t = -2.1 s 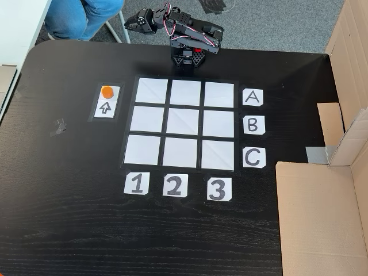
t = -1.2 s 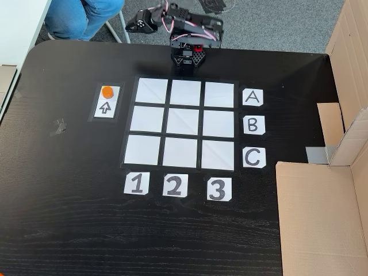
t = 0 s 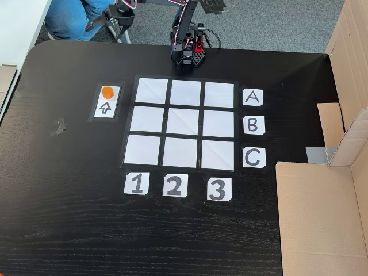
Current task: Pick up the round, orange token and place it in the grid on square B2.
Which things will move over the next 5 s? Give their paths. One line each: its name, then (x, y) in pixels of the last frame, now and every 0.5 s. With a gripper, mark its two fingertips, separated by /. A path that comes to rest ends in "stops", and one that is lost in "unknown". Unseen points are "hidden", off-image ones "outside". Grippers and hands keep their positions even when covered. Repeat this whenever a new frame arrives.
round orange token: (107, 92) (107, 92) (107, 92) (107, 92) (107, 92) (107, 92) (107, 92) (107, 92) (106, 91) (101, 81) (118, 74)
gripper: (115, 37)/(90, 36) (112, 48)/(80, 53) (110, 63)/(80, 73) (111, 73)/(86, 89) (109, 75)/(90, 95) (110, 81)/(94, 103) (110, 85)/(95, 108) (111, 87)/(96, 109) (112, 92)/(108, 97) (105, 83)/(101, 87) (115, 72)/(113, 75)

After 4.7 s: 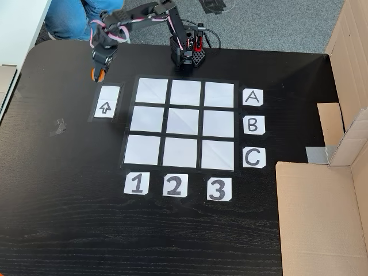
round orange token: (98, 74) (131, 75) (163, 86) (177, 102) (179, 111) (182, 117) stops
gripper: (103, 77)/(100, 81) (132, 74)/(131, 76) (170, 88)/(171, 91) (180, 101)/(181, 106) (183, 110)/(183, 115) (185, 114)/(185, 119) (185, 116)/(185, 122) (185, 112)/(185, 132) (178, 107)/(173, 127) (153, 93)/(140, 99) (124, 59)/(123, 58)

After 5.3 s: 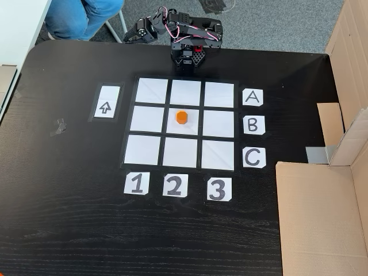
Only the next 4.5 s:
gripper: (123, 42)/(123, 42) (124, 39)/(124, 39) (126, 31)/(126, 31) stops

